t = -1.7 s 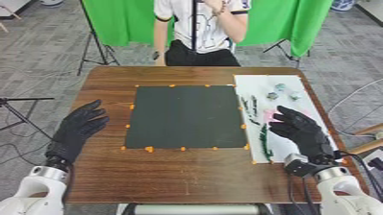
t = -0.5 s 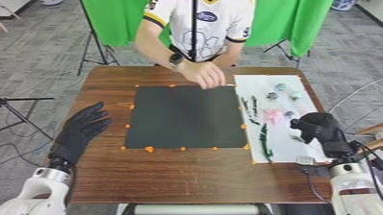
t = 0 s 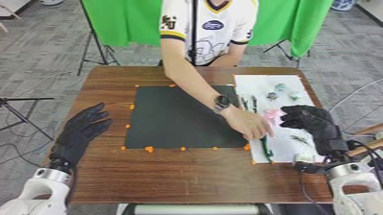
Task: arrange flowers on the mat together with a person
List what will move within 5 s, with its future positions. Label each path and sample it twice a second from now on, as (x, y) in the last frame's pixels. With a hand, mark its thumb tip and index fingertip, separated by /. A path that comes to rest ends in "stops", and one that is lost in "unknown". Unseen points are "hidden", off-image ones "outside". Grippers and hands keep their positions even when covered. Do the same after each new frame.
green leafy sprig: (265, 142) (218, 137) (171, 133) (152, 131) stops
thin branched sprig: (310, 142) (310, 142) (310, 142) (310, 142) (310, 142) (310, 142) (310, 142) (333, 145) (333, 145) (335, 146) (337, 147)
right robot hand: (281, 125)/(281, 119) (281, 123)/(281, 116) (280, 121)/(281, 113) (282, 121)/(284, 112) (287, 121)/(289, 112) (309, 125)/(310, 116) (305, 139)/(312, 138) (332, 137)/(353, 134) (345, 136)/(365, 133) (344, 142)/(359, 138) (344, 148)/(353, 143)
human hand (with watch) on the left: (263, 131)/(272, 134) (218, 126)/(221, 130) (173, 122)/(170, 125) (155, 121)/(150, 125) (154, 122)/(150, 126) (152, 38)/(148, 44) (159, 69)/(155, 73) stops

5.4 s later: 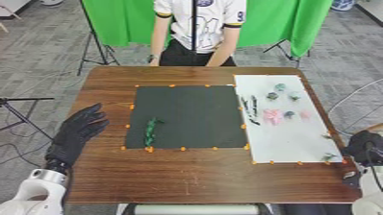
thin branched sprig: (339, 148) (293, 127) (232, 126) (203, 123) (194, 131) (194, 131) (193, 131) (189, 130) (185, 129) stops
right robot hand: (343, 152)/(348, 147) (290, 124)/(296, 119) (235, 124)/(239, 117) (206, 121)/(212, 116) (191, 119)/(201, 116) (202, 113)/(215, 107) (208, 127)/(218, 120) (197, 131)/(203, 122) (185, 135)/(187, 124) (190, 128)/(193, 117) (204, 118)/(207, 106)

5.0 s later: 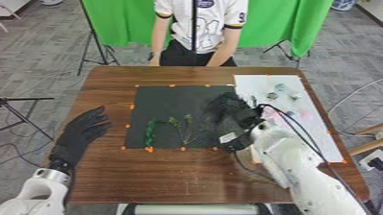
dark green forked stem: (250, 110) (250, 110) (250, 110) (238, 114) (217, 122) (211, 131) stops
left robot hand: (107, 130)/(111, 124) (92, 122)/(96, 115) (95, 124)/(99, 117) (101, 129)/(106, 123) (107, 133)/(111, 127) stops
right robot hand: (204, 118)/(207, 106) (276, 111)/(277, 103) (285, 118)/(287, 111) (276, 122)/(278, 116) (272, 119)/(274, 113) (272, 116)/(274, 110) (275, 115)/(276, 107) (279, 103)/(281, 93) (275, 124)/(278, 104) (263, 122)/(266, 103) (271, 120)/(274, 102)
human hand (with watch) on the left: (159, 69)/(155, 73) (180, 55)/(183, 59) (229, 87)/(235, 87) (232, 110)/(237, 109) (211, 113)/(215, 113) (204, 107)/(209, 109) (159, 51)/(154, 57) (157, 69)/(151, 73) (159, 70)/(155, 74) stops

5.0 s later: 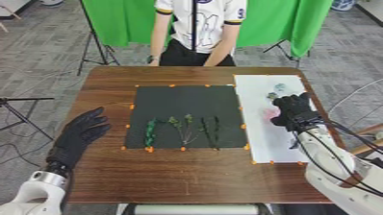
large pink flower: (273, 116) (275, 115) (276, 113) (227, 101) (162, 114) (127, 126) (125, 126) (128, 123) (130, 129) (133, 133) (133, 133)
left robot hand: (107, 133)/(111, 126) (107, 133)/(111, 126) (105, 132)/(109, 125) (83, 137)/(88, 131) (84, 137)/(89, 131) (89, 131)/(94, 125) (91, 128)/(96, 122) (90, 128)/(95, 122) (90, 129)/(95, 123) (90, 132)/(95, 125) (93, 128)/(97, 121)
right robot hand: (271, 120)/(274, 102) (272, 120)/(272, 108) (271, 118)/(271, 107) (227, 106)/(224, 97) (162, 117)/(157, 108) (126, 126)/(120, 118) (124, 127)/(117, 119) (126, 123)/(118, 114) (129, 124)/(118, 112) (130, 116)/(116, 97) (175, 99)/(166, 81)

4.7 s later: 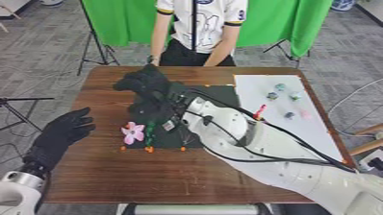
small blue flower: (290, 115) (290, 115) (290, 115) (290, 115) (290, 115) hidden hidden (154, 108) stops
left robot hand: (90, 133)/(95, 127) (94, 125)/(98, 118) (96, 124)/(98, 116) (104, 125)/(105, 117) (113, 123)/(115, 116) (116, 121)/(114, 111) (119, 119)/(115, 109) (114, 121)/(111, 111) (110, 121)/(107, 112) (107, 122)/(103, 113) (103, 122)/(99, 113)
right robot hand: (129, 110)/(114, 87) (205, 92)/(200, 78) (269, 103)/(268, 93) (288, 120)/(288, 112) (282, 135)/(282, 127) (280, 138)/(280, 131) (276, 134)/(277, 130) (271, 131)/(271, 126) (283, 129)/(286, 120) (296, 127)/(301, 114) (308, 125)/(317, 108)
human hand (with watch) on the left: (159, 70)/(155, 74) (159, 70)/(155, 74) (160, 69)/(156, 73) (191, 68)/(193, 71) (255, 94)/(264, 94) (281, 112)/(289, 109) (212, 88)/(218, 87) (155, 105)/(153, 111) outside outside outside

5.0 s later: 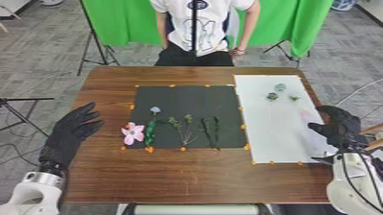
small pink flower: (305, 115) (306, 115) (308, 115) (309, 115) (269, 111) (230, 107) (198, 107) (176, 110) (171, 112) (176, 116) (177, 116)
right robot hand: (308, 125)/(317, 108) (308, 122)/(314, 108) (308, 120)/(311, 108) (308, 118)/(309, 108) (270, 114)/(268, 104) (232, 110)/(228, 101) (201, 110)/(194, 101) (178, 113)/(169, 103) (173, 114)/(163, 102) (175, 113)/(165, 99) (175, 101)/(169, 89)
human hand on the right: (229, 53)/(232, 61) (219, 58)/(221, 65) (209, 63)/(209, 68) (199, 67)/(198, 72) outside outside outside outside outside outside outside

